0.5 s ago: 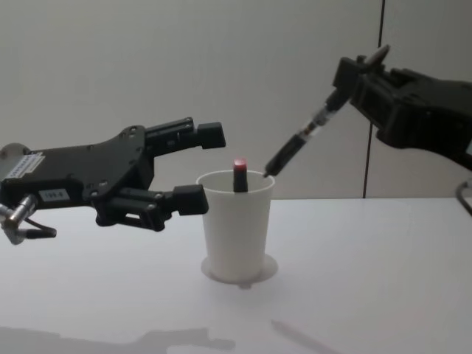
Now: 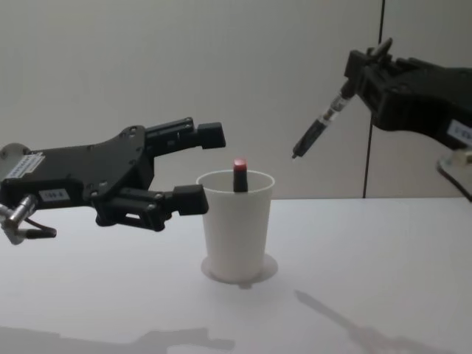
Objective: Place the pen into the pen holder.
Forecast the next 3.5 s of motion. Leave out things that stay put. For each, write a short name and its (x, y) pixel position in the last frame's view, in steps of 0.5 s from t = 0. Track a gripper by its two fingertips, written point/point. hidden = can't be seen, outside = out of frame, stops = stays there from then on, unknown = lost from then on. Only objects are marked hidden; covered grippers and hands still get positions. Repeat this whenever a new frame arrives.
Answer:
black pen with clear barrel: (341, 100) (317, 103) (294, 106) (267, 151) (237, 223) stops
black marker with red end: (241, 217) (241, 217) (241, 217) (235, 215) (223, 212) stops
right gripper: (353, 65)/(370, 63) (326, 70)/(343, 68) (299, 75)/(316, 73) (271, 83)/(296, 79) (243, 94)/(281, 88) (237, 89)/(285, 82) (231, 83)/(290, 76) (228, 80)/(292, 72)

